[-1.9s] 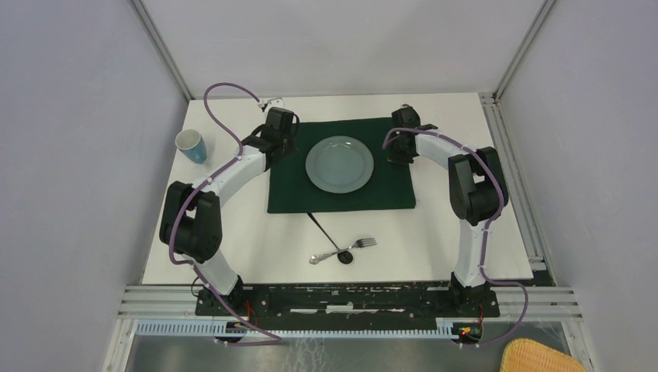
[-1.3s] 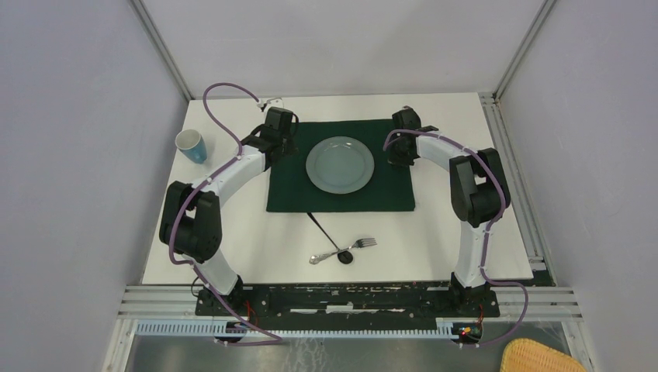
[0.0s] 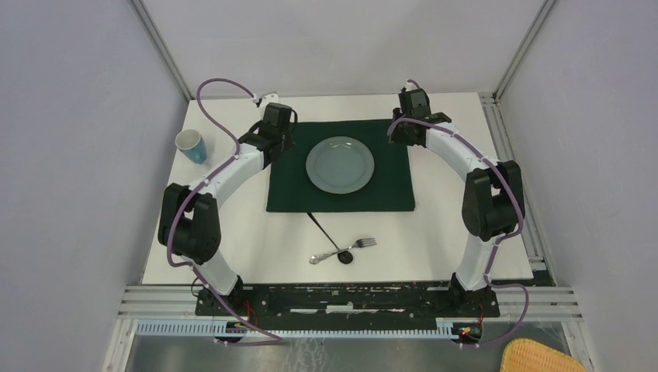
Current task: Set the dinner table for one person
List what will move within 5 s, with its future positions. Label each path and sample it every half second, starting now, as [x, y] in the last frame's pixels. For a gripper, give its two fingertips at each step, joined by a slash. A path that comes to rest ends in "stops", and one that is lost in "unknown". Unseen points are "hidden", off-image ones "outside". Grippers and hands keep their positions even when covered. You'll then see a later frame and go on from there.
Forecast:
robot's left gripper: [281, 141]/[284, 141] [247, 135]/[258, 130] [204, 133]/[216, 123] [189, 140]/[200, 128] [189, 139]/[199, 127] [187, 136]/[198, 123] [184, 139]/[195, 126] [181, 147]/[191, 135] [176, 151]/[185, 138] [178, 157]/[187, 145] [178, 158]/[187, 146]
robot's right gripper: [392, 140]/[398, 141] [385, 141]/[392, 142] [378, 138]/[391, 139] [376, 139]/[390, 140] [374, 138]/[399, 144] [382, 134]/[407, 143] [383, 132]/[408, 140] [383, 133]/[408, 140] [382, 136]/[407, 143] stops

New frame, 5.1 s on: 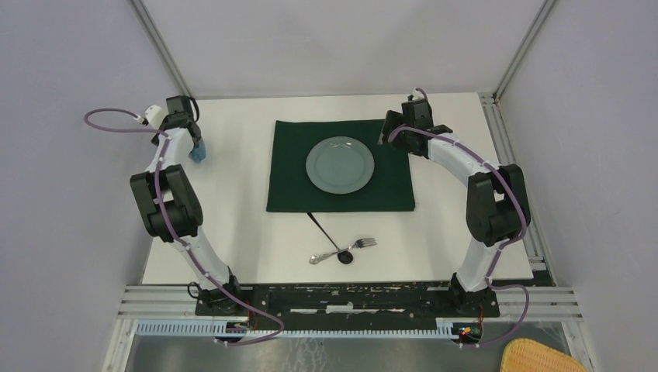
blue mug: [191, 146] [191, 146] [191, 146] [191, 146] [193, 145] [198, 144] [203, 141] [216, 128] [241, 111] [271, 114] [289, 120]
robot's left gripper: [178, 157]/[187, 146] [178, 156]/[185, 145] [177, 153]/[185, 142] [179, 153]/[187, 141] [182, 151]/[186, 145] [184, 148]/[184, 147] [190, 145]/[191, 145] [196, 137]/[197, 137] [229, 112]/[229, 112] [268, 116]/[268, 116] [277, 118]/[277, 118]

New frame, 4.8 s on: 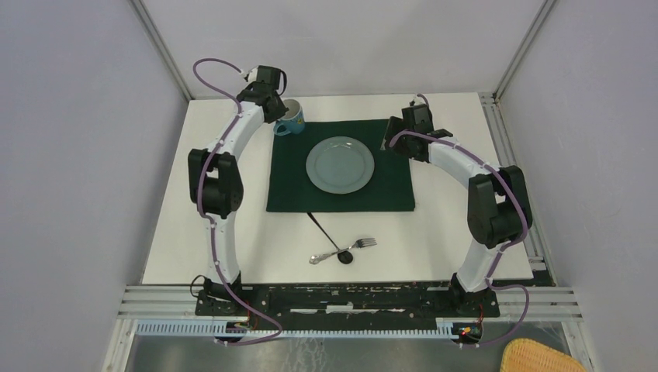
blue mug: [290, 117] [288, 127] [288, 134] stops
robot's left gripper: [278, 116]/[278, 116] [277, 124]/[277, 124] [278, 132]/[278, 132] [277, 134]/[283, 130] [271, 125]/[279, 120] [261, 110]/[269, 105] [245, 132]/[254, 126] [242, 134]/[250, 128] [237, 135]/[246, 129] stops
robot's right gripper: [385, 147]/[409, 154] [384, 147]/[408, 154] [384, 147]/[407, 153] [382, 147]/[406, 154] [379, 148]/[402, 153] [345, 117]/[366, 118] [321, 135]/[340, 133] [311, 130]/[330, 129] [291, 127]/[310, 125] stops

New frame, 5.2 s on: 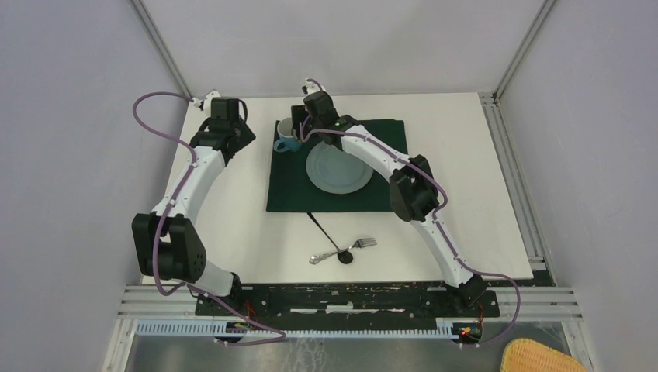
blue mug: [289, 135] [289, 135] [289, 137] [290, 140] [290, 139] [292, 138] [297, 135] [305, 130] [328, 116] [350, 113] [367, 119]
robot's right gripper: [293, 132]/[311, 130] [295, 131]/[306, 129] [298, 130]/[304, 129] [301, 131]/[302, 131] [302, 132]/[302, 132] [304, 132]/[304, 132] [308, 127]/[308, 127] [319, 122]/[319, 122] [342, 110]/[342, 110] [368, 104]/[368, 104] [392, 107]/[392, 107]

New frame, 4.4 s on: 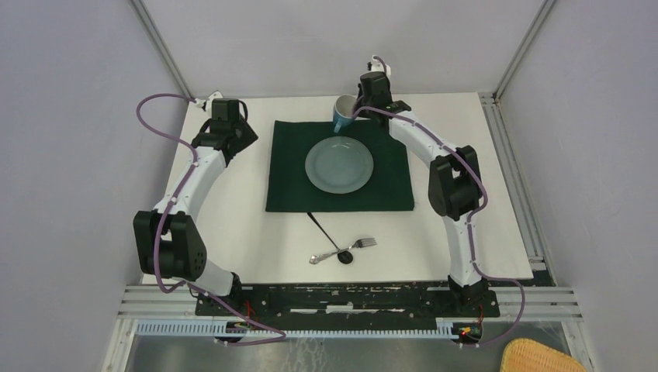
blue mug: [345, 112] [363, 118] [380, 123] [390, 126] stops
robot's right gripper: [361, 106]/[361, 106] [388, 103]/[388, 103] [403, 114]/[403, 114] [408, 118]/[408, 118] [404, 119]/[404, 119] [406, 124]/[406, 124] [405, 117]/[405, 117] stops

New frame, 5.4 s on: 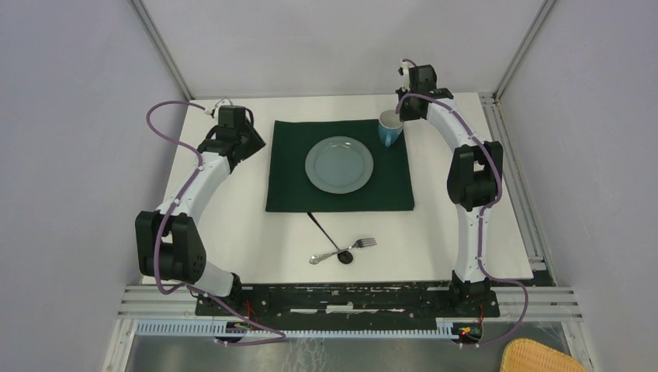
robot's left gripper: [254, 147]/[262, 142] [253, 148]/[261, 142] [253, 148]/[261, 142] [256, 147]/[263, 143] [257, 156]/[265, 152] [255, 175]/[263, 171] [261, 183]/[269, 180] [264, 191]/[271, 189] [273, 206]/[277, 205] [275, 197]/[280, 196] [278, 193]/[283, 192]
robot's right gripper: [403, 117]/[403, 117] [400, 115]/[404, 115] [398, 112]/[405, 111] [406, 92]/[416, 92] [402, 118]/[412, 119] [392, 164]/[402, 164] [391, 186]/[399, 186] [381, 203]/[389, 202] [376, 206]/[384, 205] [367, 216]/[374, 214] [371, 247]/[378, 244]

